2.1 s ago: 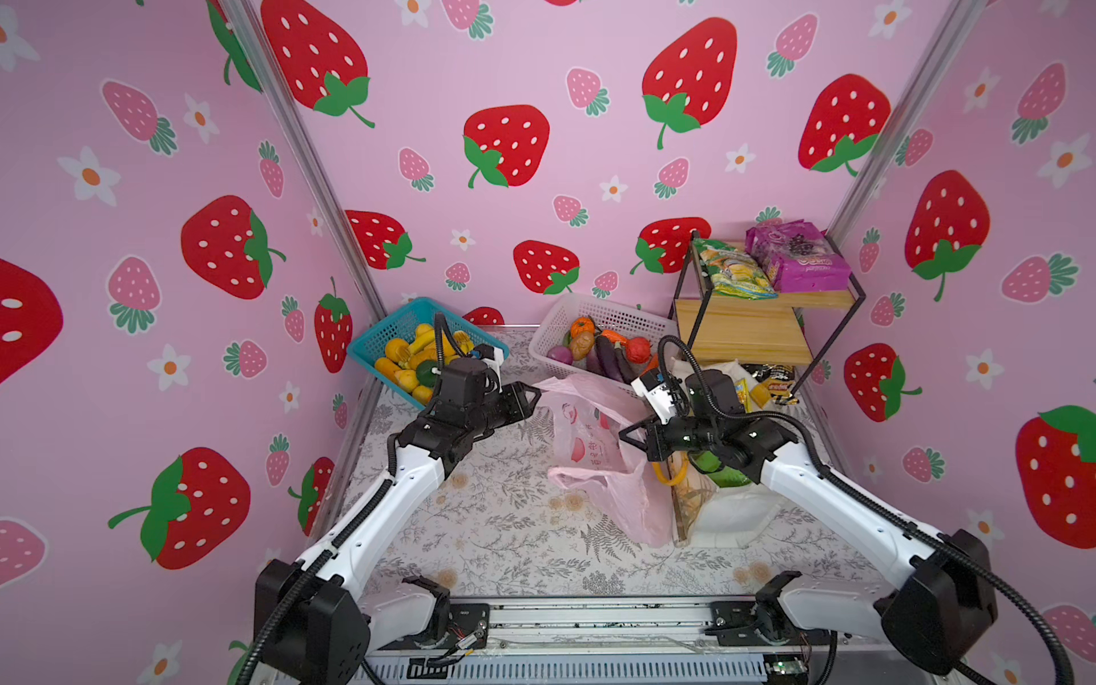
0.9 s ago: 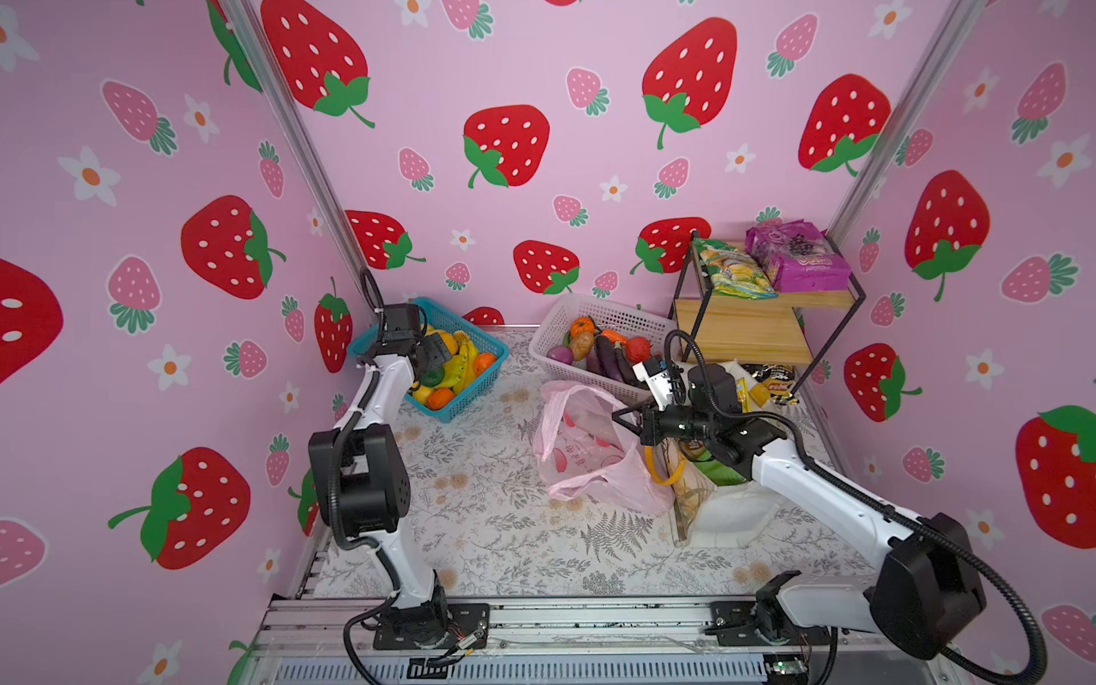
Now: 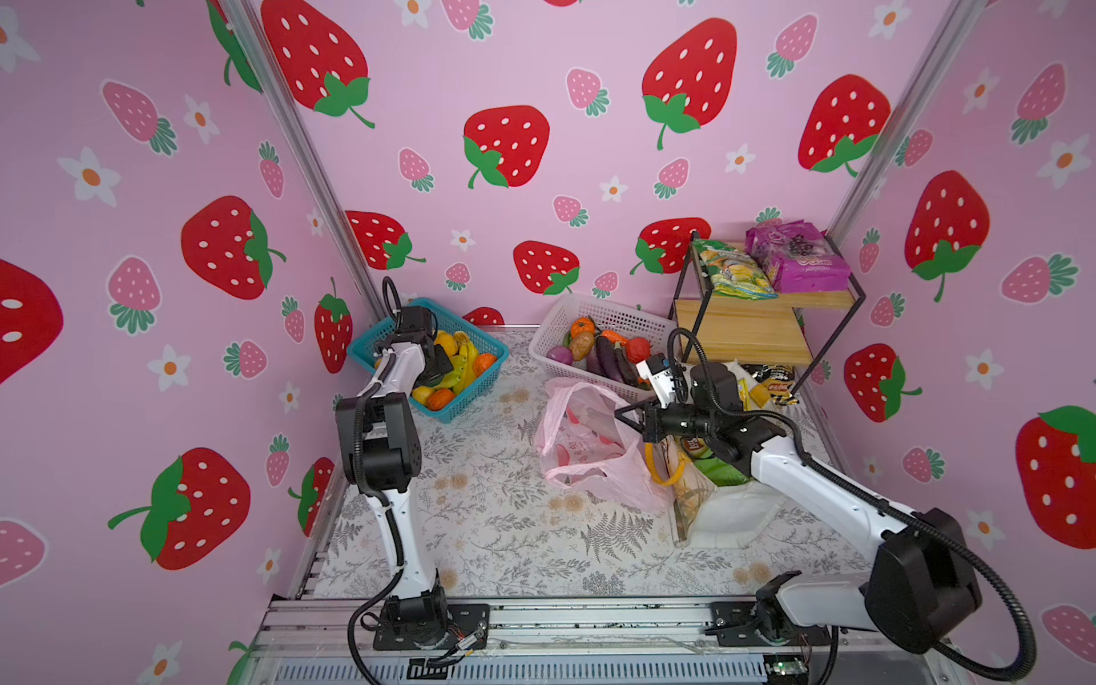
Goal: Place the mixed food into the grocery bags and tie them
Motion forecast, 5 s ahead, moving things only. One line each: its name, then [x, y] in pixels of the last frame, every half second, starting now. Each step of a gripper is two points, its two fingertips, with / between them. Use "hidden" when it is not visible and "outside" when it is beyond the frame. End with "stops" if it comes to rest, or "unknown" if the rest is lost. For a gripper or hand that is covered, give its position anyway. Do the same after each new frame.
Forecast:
dark green avocado: [430, 373] [471, 401] [550, 458] [587, 450] stops
robot's left gripper: [421, 378]/[443, 368] [457, 401]/[481, 390] [546, 463]/[567, 461] [582, 448]/[605, 445] [570, 446]/[599, 445] [496, 431]/[527, 427] [429, 383]/[460, 367] [415, 351]/[450, 347] [415, 354]/[448, 360] [417, 358]/[444, 363] [420, 342]/[449, 339]

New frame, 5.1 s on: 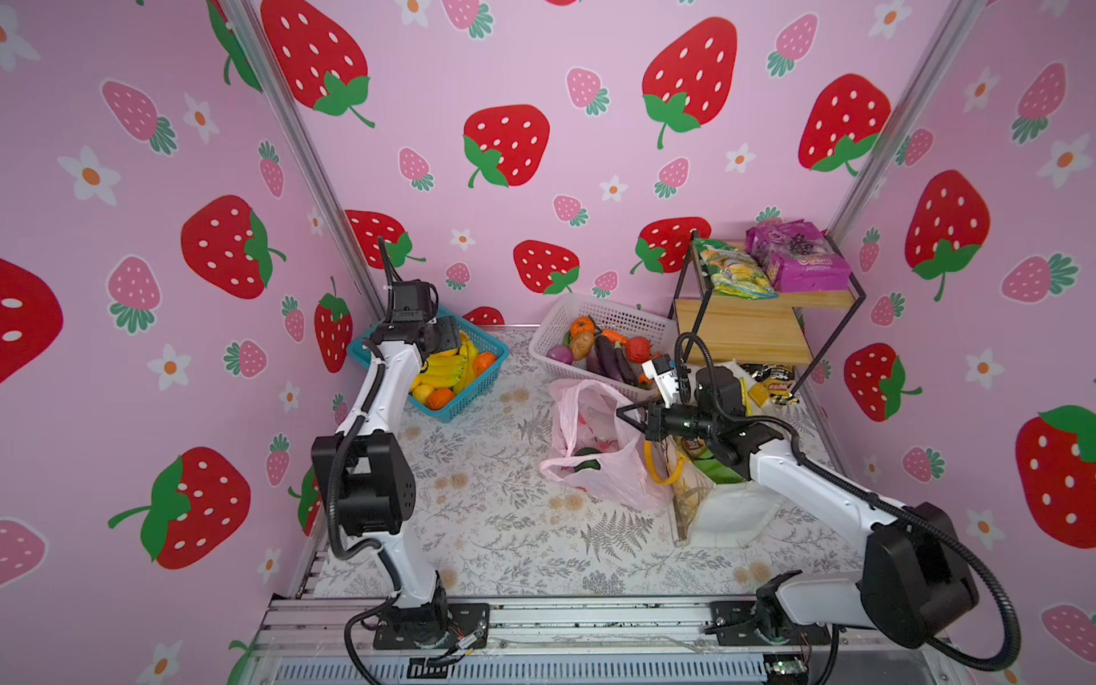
brownish yellow oval fruit: hidden hidden hidden hidden hidden [607, 419] [606, 421] [601, 429] hidden hidden [586, 443]
robot's left gripper: [426, 341]/[456, 334] [505, 447]/[532, 440] [564, 455]/[586, 449] [596, 433]/[619, 426] [586, 430]/[617, 425] [555, 451]/[587, 452] [543, 469]/[563, 467] [585, 465]/[585, 465] [579, 439]/[579, 439] [485, 398]/[514, 389] [420, 359]/[448, 345]
robot's right gripper: [618, 412]/[618, 412] [618, 412]/[618, 412] [618, 413]/[618, 413] [616, 415]/[616, 415] [618, 414]/[618, 414] [619, 414]/[619, 414] [619, 414]/[619, 414] [629, 403]/[629, 403] [646, 398]/[646, 398] [642, 399]/[642, 399] [638, 404]/[638, 404]

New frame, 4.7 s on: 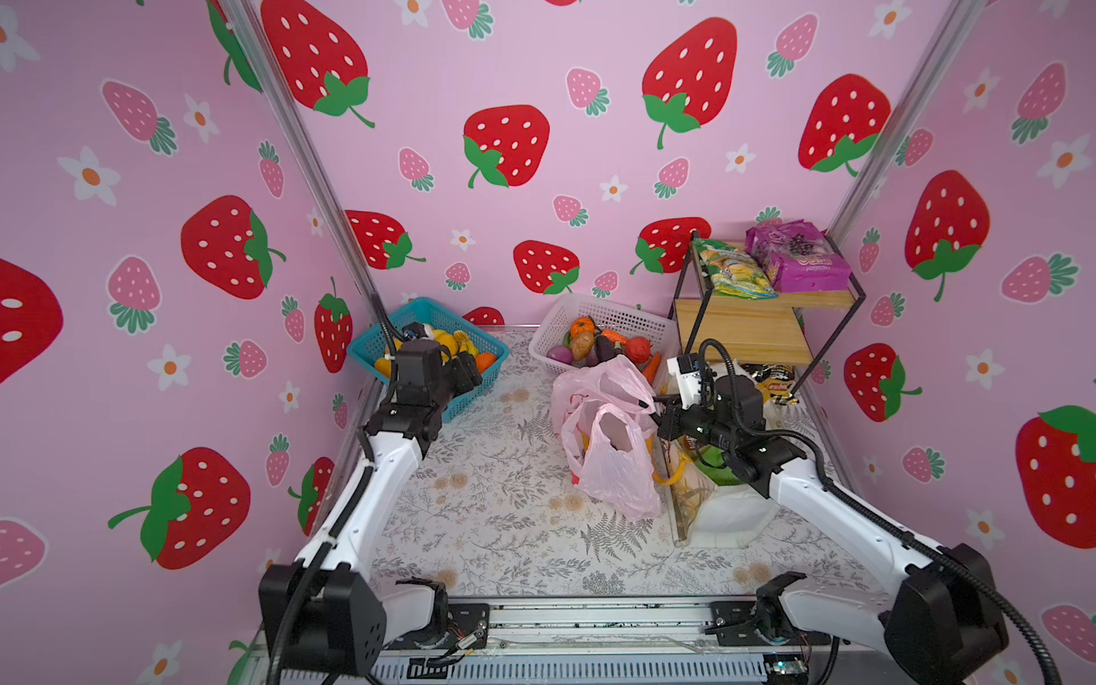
round yellow fruit: [442, 346] hidden hidden hidden hidden hidden [528, 411] [598, 437] [601, 453] stops
robot's left gripper: [441, 373]/[472, 359] [418, 358]/[447, 344] [420, 354]/[451, 340] [427, 354]/[458, 340] [429, 352]/[454, 340] [420, 349]/[446, 335] [492, 414]/[522, 409] [576, 433]/[603, 444] [578, 457]/[606, 471] [576, 446]/[610, 466] [487, 405]/[522, 402]

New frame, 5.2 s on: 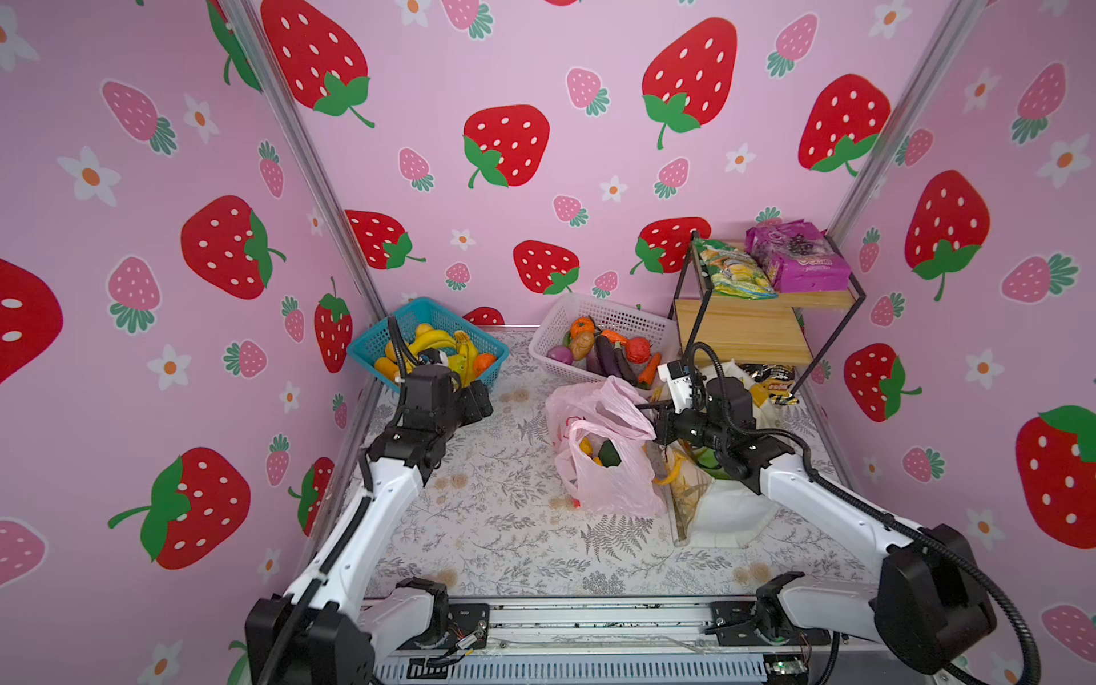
orange fruit: hidden [438, 397] [437, 399] [438, 402] [440, 399] [481, 409] [584, 443] hidden hidden hidden hidden
robot's left gripper: [451, 401]/[486, 389] [420, 390]/[452, 380] [430, 396]/[461, 389] [435, 406]/[461, 400] [428, 384]/[452, 377] [443, 391]/[467, 380] [569, 419]/[592, 418] [602, 447]/[624, 448] [598, 442]/[628, 444] [572, 427]/[603, 433] [576, 458]/[593, 461]

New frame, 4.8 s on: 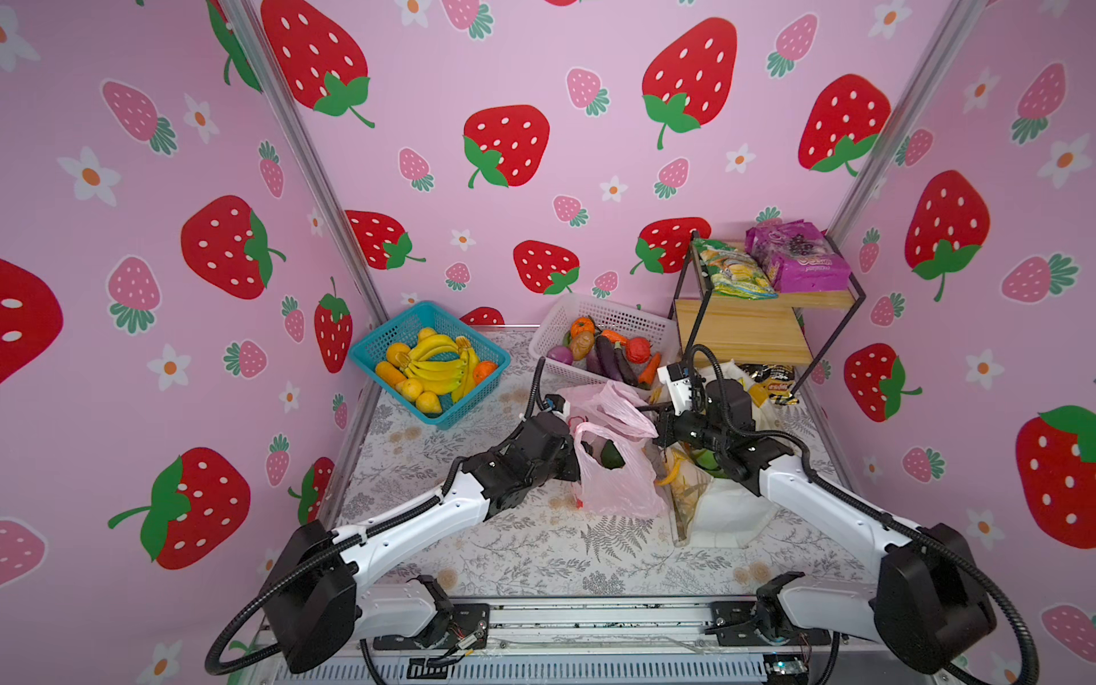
pink plastic bag: [611, 450] [610, 450] [588, 434] [570, 432] [562, 436] [563, 440] [565, 443] [569, 449] [570, 459] stops
robot's left gripper: [563, 447]/[591, 450] [591, 459]/[591, 459] [589, 460]/[589, 460] [599, 462]/[599, 462] [579, 453]/[579, 453] [572, 453]/[572, 453] [573, 460]/[573, 460] [552, 457]/[573, 462] [529, 410]/[563, 431] [562, 382]/[586, 411] [570, 390]/[573, 393]
robot's right gripper: [634, 410]/[634, 410] [632, 411]/[632, 411] [603, 381]/[603, 381] [554, 380]/[559, 378] [610, 381]/[629, 369] [565, 431]/[576, 384] [543, 434]/[552, 397] [574, 421]/[574, 421] [614, 407]/[614, 407] [622, 399]/[622, 399] [624, 398]/[624, 398]

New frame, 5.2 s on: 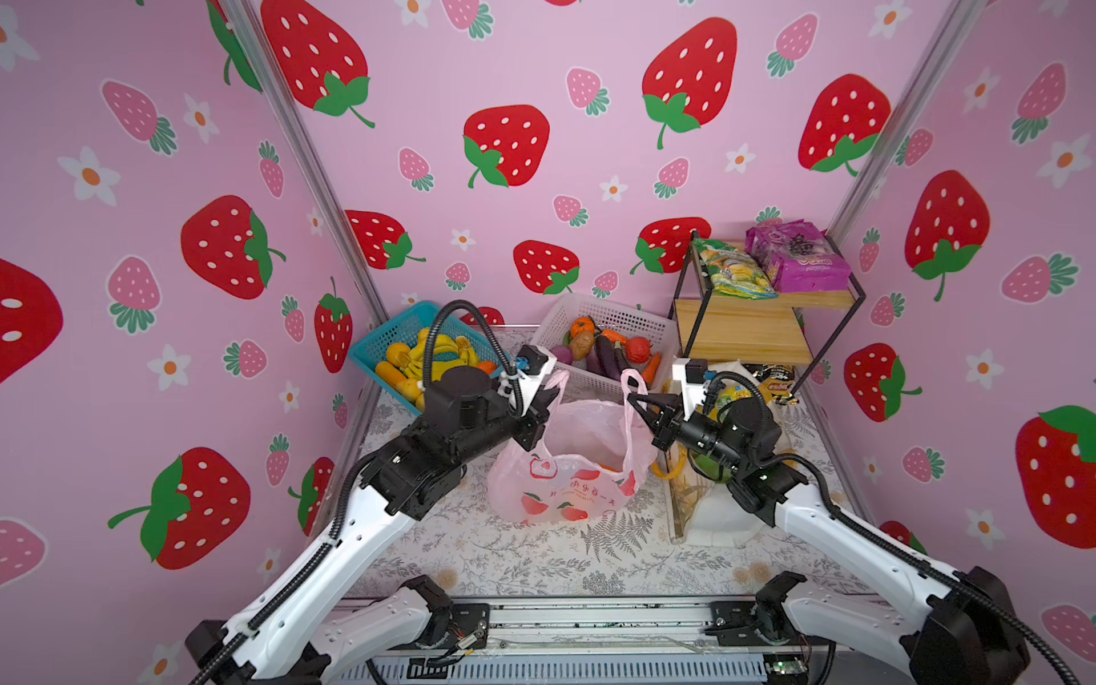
pink plastic bag: [569, 461] [587, 442] [587, 444] [589, 444] [587, 444] [585, 446] [588, 442] [582, 442] stops
robot's left gripper: [558, 390]/[560, 391] [576, 369]/[577, 369] [569, 363]/[569, 364] [570, 367]/[571, 368] [542, 375]/[568, 396] [536, 386]/[574, 417] [560, 397]/[572, 407] [546, 402]/[546, 402] [552, 409]/[552, 409] stops
robot's right gripper: [629, 396]/[629, 396] [639, 357]/[645, 354] [614, 363]/[631, 335] [573, 366]/[575, 357] [576, 357]/[576, 357] [559, 368]/[559, 368] [561, 361]/[561, 361] [597, 374]/[611, 353] [553, 392]/[562, 366] [566, 419]/[576, 391] [543, 401]/[548, 378]

